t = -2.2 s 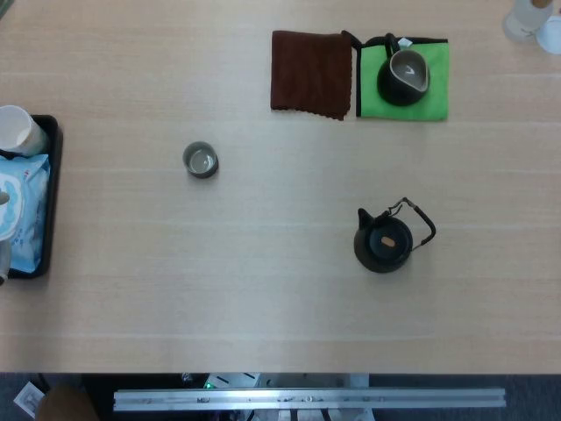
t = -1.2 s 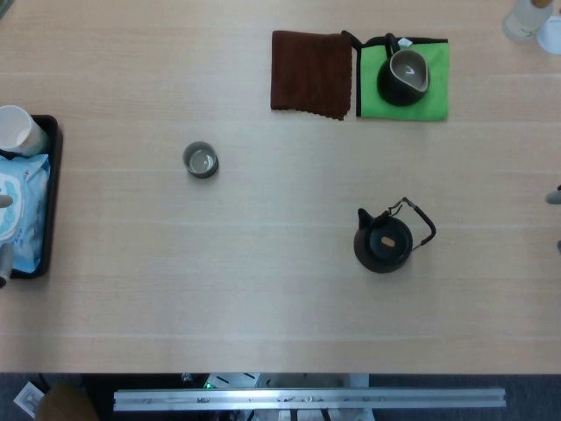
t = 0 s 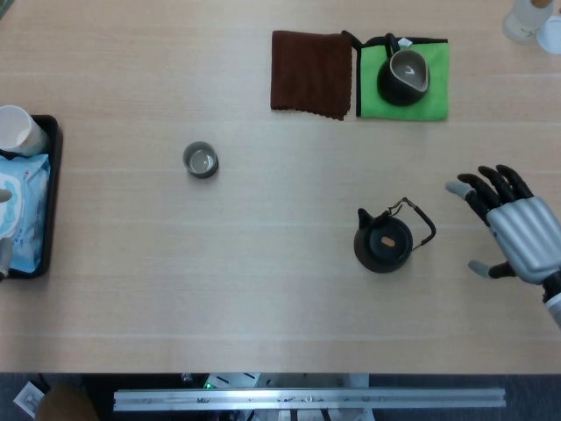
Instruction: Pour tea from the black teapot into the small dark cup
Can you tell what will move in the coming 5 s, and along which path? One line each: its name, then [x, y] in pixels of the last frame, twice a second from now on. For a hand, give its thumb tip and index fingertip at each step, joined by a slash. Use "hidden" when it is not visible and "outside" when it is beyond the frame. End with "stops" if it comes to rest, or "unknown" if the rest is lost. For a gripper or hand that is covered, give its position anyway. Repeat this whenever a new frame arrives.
black teapot: [389, 239] [389, 239] [389, 239] [384, 235] [374, 229] [369, 227] [369, 227] [369, 227] [366, 229] stops
right robot hand: [471, 264]/[449, 186] [452, 256]/[427, 179] [441, 241]/[415, 166] [430, 221]/[406, 146] [412, 197]/[393, 121] [400, 179]/[383, 101] [406, 189]/[389, 116] [407, 220]/[388, 162] [388, 227]/[366, 169] [383, 228]/[360, 170] [380, 236]/[356, 178]

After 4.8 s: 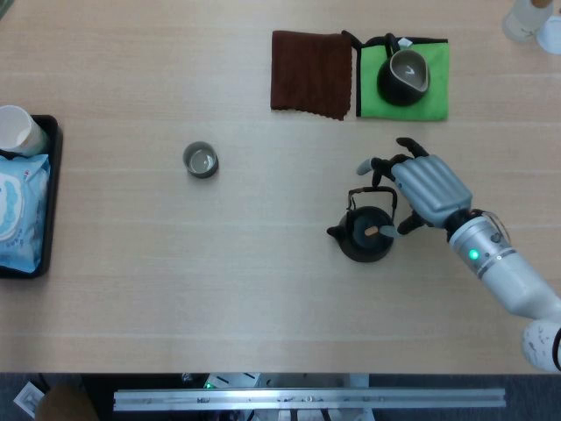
black teapot: [365, 230] [365, 231] [365, 234] [365, 236] [365, 237] [365, 237] [364, 241] [366, 248] [372, 251] [380, 251] [393, 236]
right robot hand: [382, 230]/[359, 173] [380, 247]/[354, 190] [392, 274]/[357, 222] [397, 289]/[361, 236] [394, 299]/[360, 249] [393, 309]/[360, 262] [394, 317]/[366, 275] [396, 316]/[381, 286] [392, 300]/[393, 282] [388, 276]/[395, 259] [393, 252]/[407, 235]

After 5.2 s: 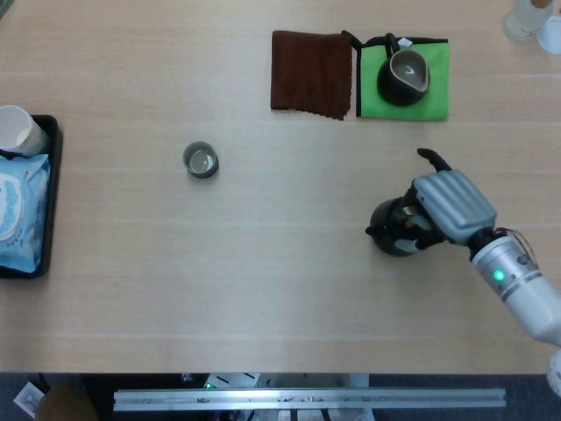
black teapot: [399, 226] [413, 212] [416, 210] [424, 206] [438, 197] [457, 185] [475, 174] [481, 167] [483, 165] [484, 160] [485, 158]
left robot hand: outside outside outside outside [10, 243]/[14, 197] [68, 232]/[79, 188] [133, 218]/[150, 173] [149, 200]/[162, 142] [176, 186]/[185, 125] [191, 185]/[203, 126] [199, 184]/[212, 131]
right robot hand: [397, 243]/[414, 225] [394, 229]/[424, 210] [401, 215]/[431, 205] [410, 200]/[436, 202] [421, 192]/[448, 195] [440, 178]/[468, 182] [458, 164]/[487, 169] [463, 159]/[492, 163] [466, 155]/[495, 159] [467, 148]/[495, 153] [467, 146]/[496, 150]

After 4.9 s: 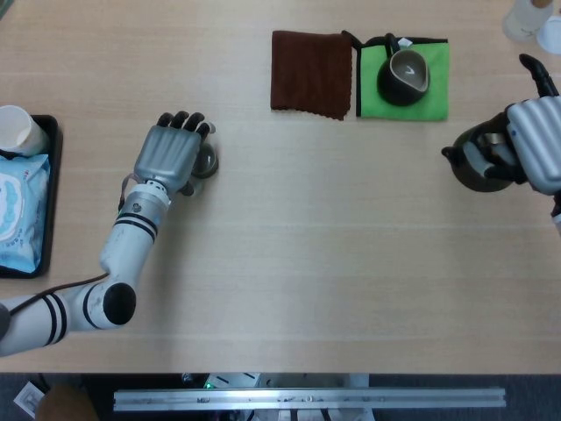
small dark cup: [201, 160] [201, 160] [202, 160] [201, 161] [208, 164] [234, 188] [267, 213] [289, 217] [288, 209] [284, 205] [281, 202]
left robot hand: [199, 184]/[212, 130] [197, 182]/[209, 136] [201, 182]/[213, 139] [199, 181]/[209, 142] [204, 182]/[216, 144] [228, 207]/[244, 168] [260, 233]/[279, 193] [282, 237]/[301, 197] [282, 229]/[300, 189] [278, 225]/[296, 185] [276, 224]/[295, 180]
right robot hand: [467, 146]/[496, 150] [469, 148]/[498, 152] [472, 149]/[501, 154] [473, 151]/[501, 156] [473, 151]/[501, 156] [467, 154]/[495, 158] [464, 153]/[492, 158] [470, 151]/[498, 156] [474, 150]/[502, 155] [476, 150]/[504, 156] [479, 151]/[506, 157]

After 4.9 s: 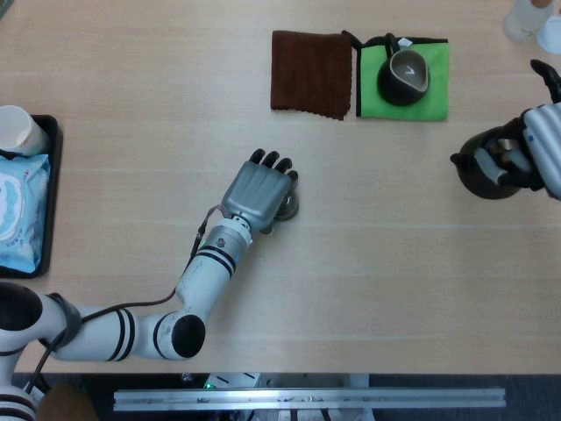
black teapot: [491, 163] [493, 165] [485, 168] [473, 171] [450, 175] [417, 178] [375, 179] [342, 180] [328, 173] [322, 168] [319, 164]
left robot hand: [276, 224]/[295, 182] [275, 224]/[298, 169] [257, 201]/[282, 138] [185, 179]/[202, 110] [119, 195]/[129, 122] [93, 215]/[96, 139] [68, 226]/[63, 145] [50, 224]/[41, 139] [41, 224]/[25, 141] [37, 223]/[17, 142] [35, 222]/[13, 141]
right robot hand: [479, 151]/[506, 157] [481, 153]/[508, 159] [472, 157]/[500, 161] [453, 167]/[480, 170] [428, 175]/[453, 176] [394, 180]/[417, 178] [349, 184]/[370, 181] [314, 189]/[333, 184] [301, 185]/[319, 180] [293, 183]/[310, 176] [288, 181]/[304, 173]

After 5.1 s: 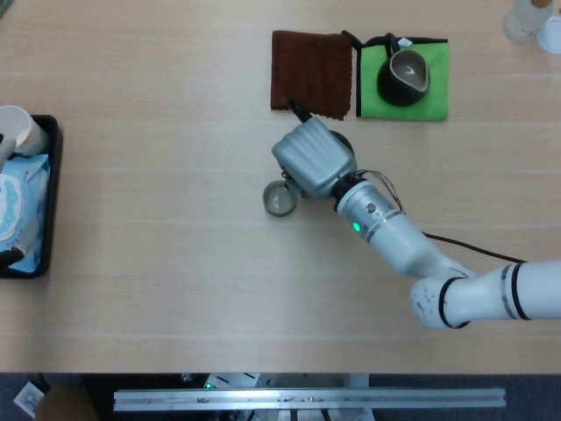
black teapot: [319, 163] [317, 163] [317, 168] [326, 169] [352, 169] [389, 175] [412, 180] [415, 183] [417, 188] [417, 192] [417, 193]
left robot hand: [34, 222]/[12, 141] [34, 222]/[12, 141] [36, 224]/[14, 142] [41, 225]/[22, 142] [48, 225]/[35, 142] [54, 230]/[41, 150] [56, 233]/[45, 154] [58, 238]/[47, 158] [60, 238]/[49, 158] [65, 239]/[53, 160] [67, 239]/[56, 160]
right robot hand: [288, 181]/[302, 172] [286, 181]/[300, 171] [286, 183]/[304, 176] [298, 178]/[317, 175] [329, 171]/[351, 171] [368, 173]/[390, 173] [393, 177]/[414, 177] [397, 182]/[418, 182] [400, 185]/[420, 184] [402, 194]/[421, 187] [400, 208]/[419, 189]

